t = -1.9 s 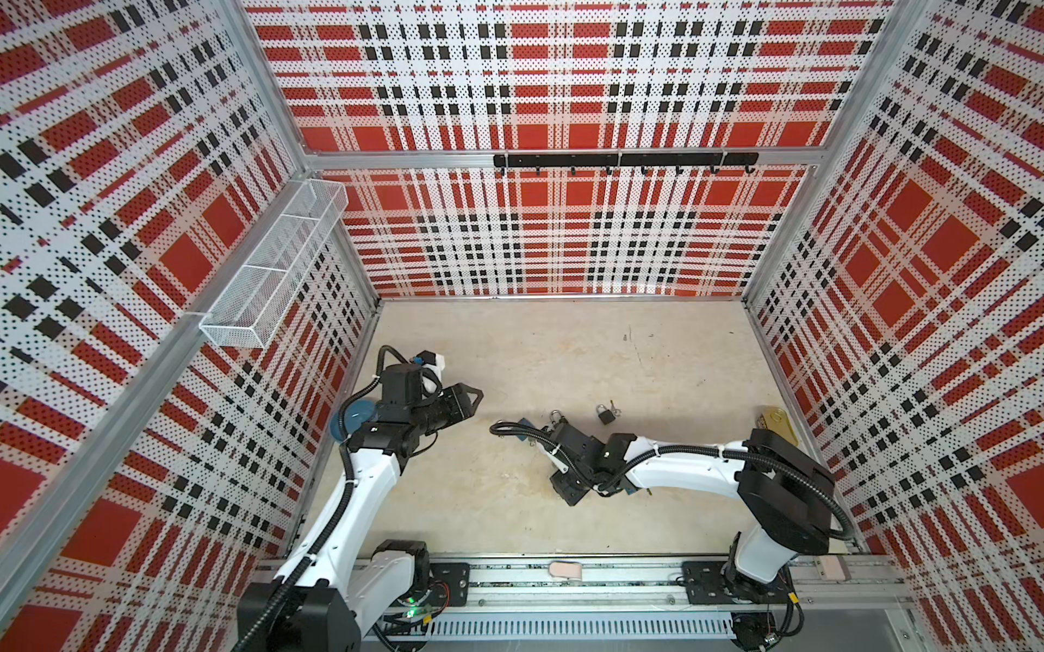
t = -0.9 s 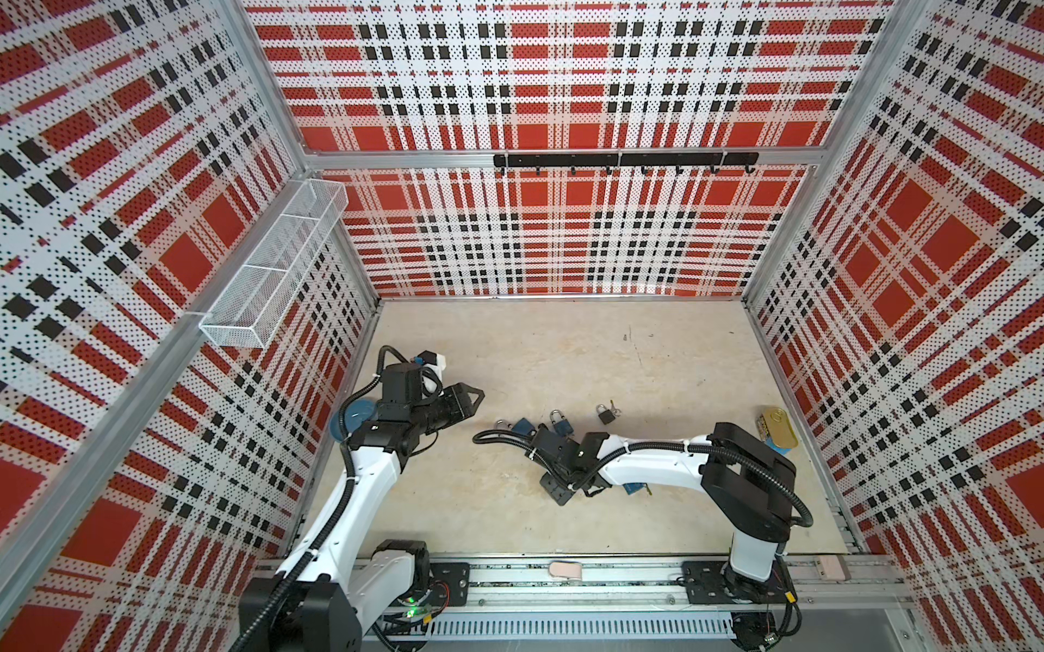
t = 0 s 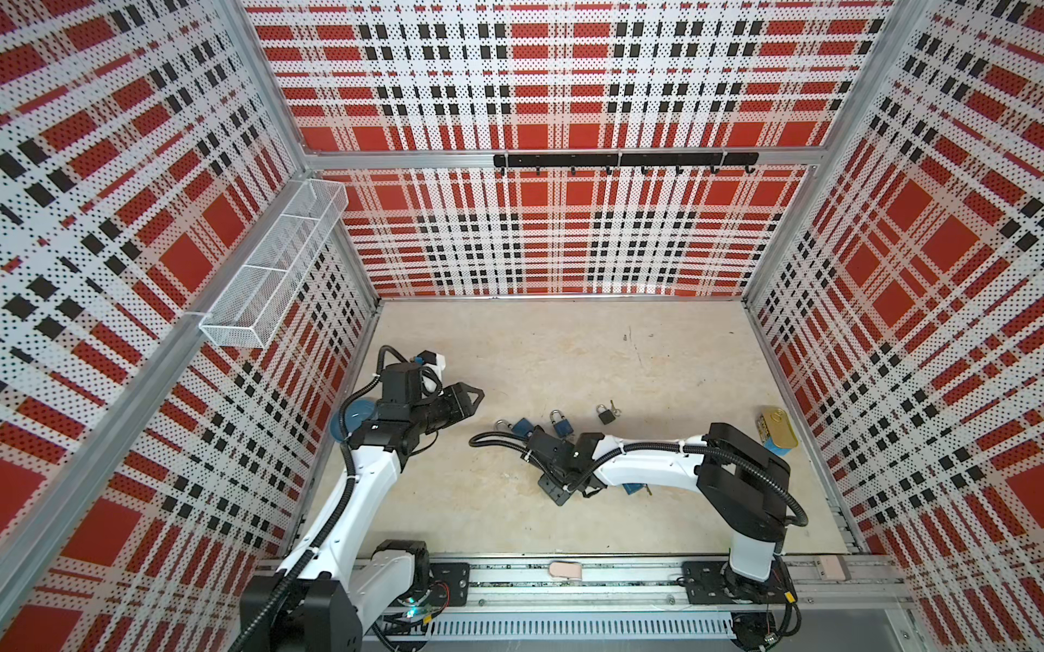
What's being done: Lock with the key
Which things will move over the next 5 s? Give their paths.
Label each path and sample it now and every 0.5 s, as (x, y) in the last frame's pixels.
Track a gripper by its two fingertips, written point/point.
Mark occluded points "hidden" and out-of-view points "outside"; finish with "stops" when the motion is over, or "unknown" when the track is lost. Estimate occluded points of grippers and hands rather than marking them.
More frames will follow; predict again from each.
robot's left gripper: (468, 400)/(482, 394) (468, 401)/(481, 394) (473, 403)/(486, 397) (511, 423)/(522, 418) (539, 437)/(548, 431) (554, 431)/(560, 425) (561, 432)/(566, 429) (567, 430)/(568, 429) (569, 425)/(570, 425) (561, 394)/(562, 394) (560, 377)/(560, 376)
robot's right gripper: (553, 484)/(563, 474) (554, 483)/(562, 474) (556, 479)/(564, 470) (555, 466)/(563, 456) (558, 459)/(566, 449) (561, 454)/(569, 444) (561, 452)/(570, 443) (562, 453)/(570, 443) (562, 450)/(572, 440) (572, 427)/(588, 415) (576, 397)/(587, 386)

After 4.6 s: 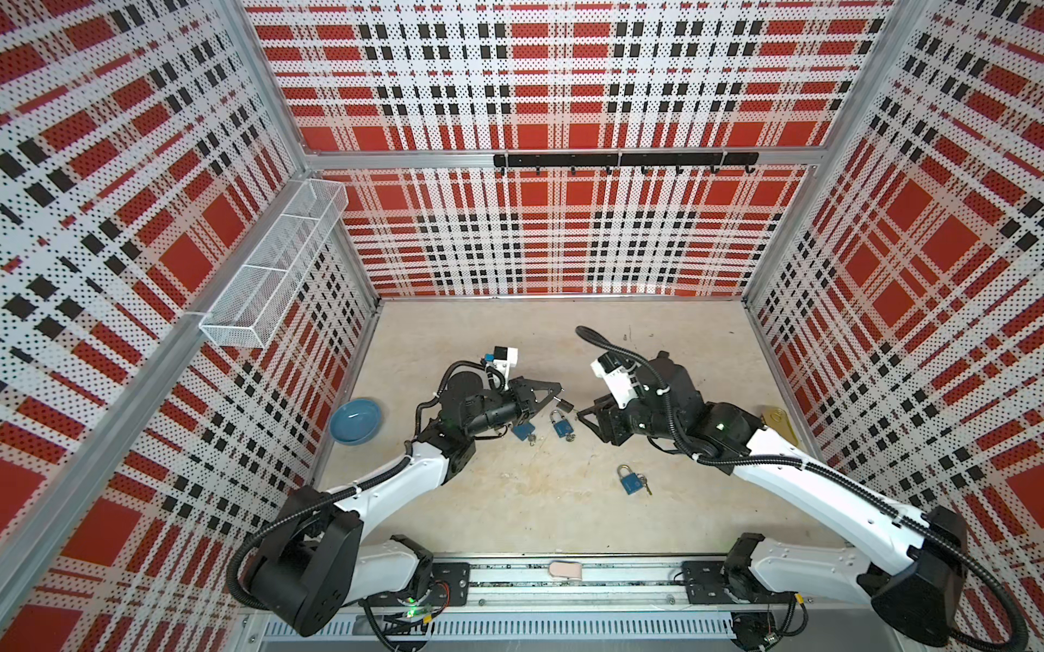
black padlock: (568, 406) (571, 390) (573, 386) (573, 386) (573, 385) (573, 385) (573, 385) (576, 393) stops
robot's left gripper: (560, 389)/(560, 388) (563, 374)/(563, 374) (567, 371)/(567, 370) (567, 370)/(567, 369) (563, 367)/(563, 366) (563, 367)/(563, 366) (563, 367)/(564, 365) (538, 347)/(543, 339) (565, 372)/(572, 370) (567, 373)/(573, 373) (571, 385)/(576, 385)
robot's right gripper: (578, 417)/(593, 406) (571, 397)/(581, 386) (568, 396)/(572, 390) (568, 396)/(572, 390) (569, 395)/(572, 390) (569, 394)/(573, 389) (569, 394)/(571, 391) (579, 405)/(581, 402) stops

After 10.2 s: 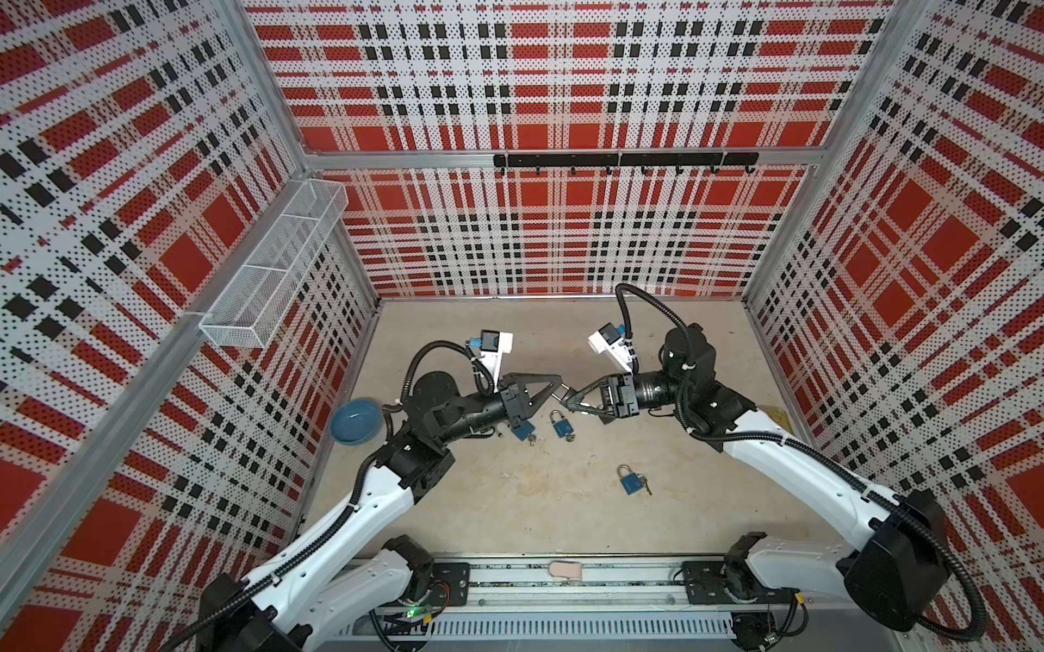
black padlock: (568, 396) (568, 399) (569, 404) (572, 404) (575, 403) (568, 412) (560, 425) (553, 414) (551, 406) (550, 401) (545, 394)
small silver key: (586, 407) (586, 411) (587, 416) (590, 416) (590, 420) (580, 428) (570, 441) (563, 430) (560, 422) stops
robot's left gripper: (561, 381)/(561, 381) (564, 384)/(564, 384) (565, 392)/(566, 393) (568, 392)/(569, 393) (579, 392)/(580, 392) (566, 391)/(566, 391) (558, 410)/(559, 410) (550, 393)/(551, 393) (545, 384)/(545, 384) stops

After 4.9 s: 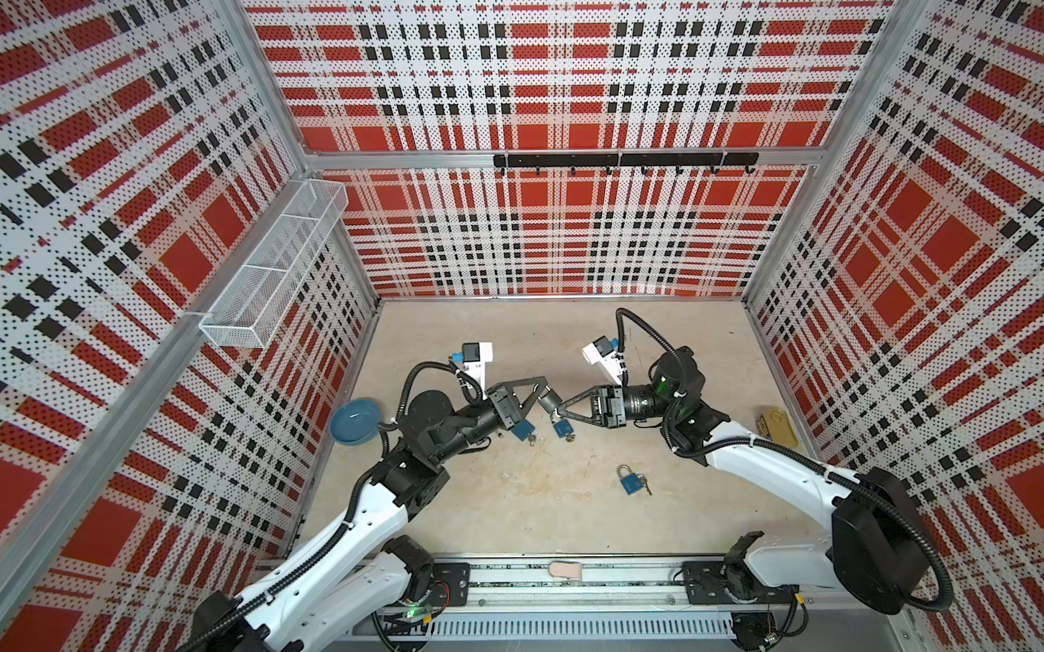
black padlock: (550, 398) (524, 381) (564, 456) (581, 491) stops
small silver key: (556, 416) (561, 429) (612, 429) (617, 442) (615, 474) (604, 487) stops
robot's left gripper: (544, 380)/(544, 380) (519, 366)/(519, 365) (563, 438)/(563, 438) (583, 477)/(584, 477) (589, 477)/(590, 477) (575, 470)/(591, 469) (545, 443)/(561, 440) (513, 443)/(529, 437) (485, 440)/(502, 432) (458, 441)/(474, 429) (459, 443)/(475, 431)
robot's right gripper: (557, 411)/(557, 411) (569, 433)/(569, 433) (616, 429)/(616, 429) (621, 438)/(621, 438) (620, 469)/(620, 469) (607, 487)/(607, 487) (603, 486)/(603, 486) (598, 480)/(606, 479) (568, 439)/(583, 434) (556, 426)/(574, 417) (557, 431)/(574, 422)

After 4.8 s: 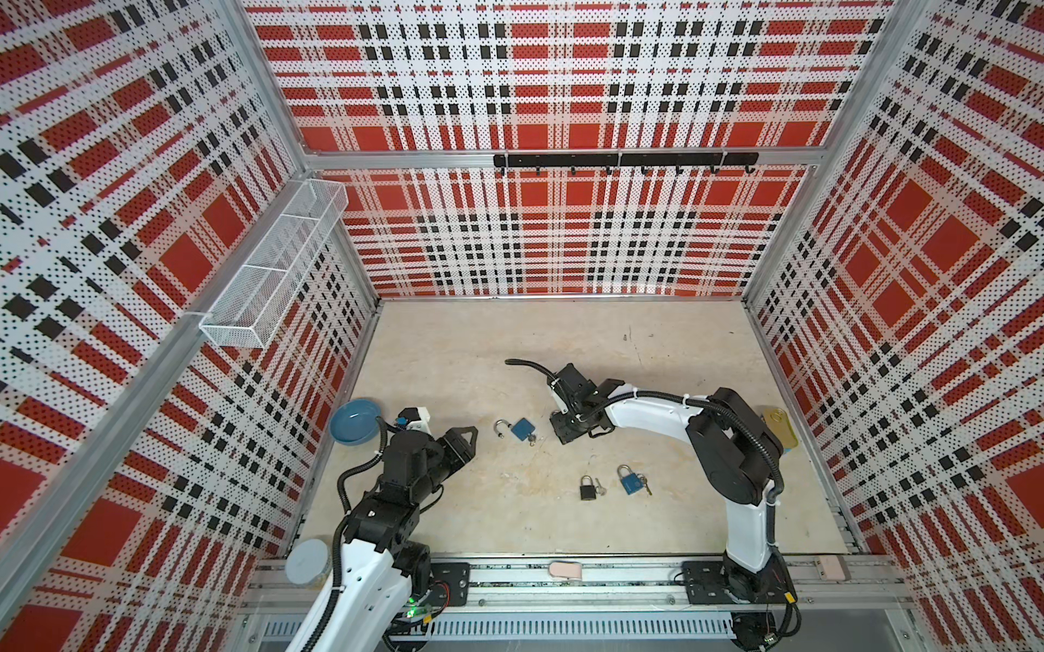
robot's left gripper: (458, 442)/(474, 431) (459, 443)/(475, 431) (459, 444)/(474, 432) (470, 441)/(486, 430) (512, 419)/(526, 412) (545, 406)/(554, 402) (553, 400)/(560, 395) (558, 399)/(563, 395) (561, 400)/(566, 397) stops

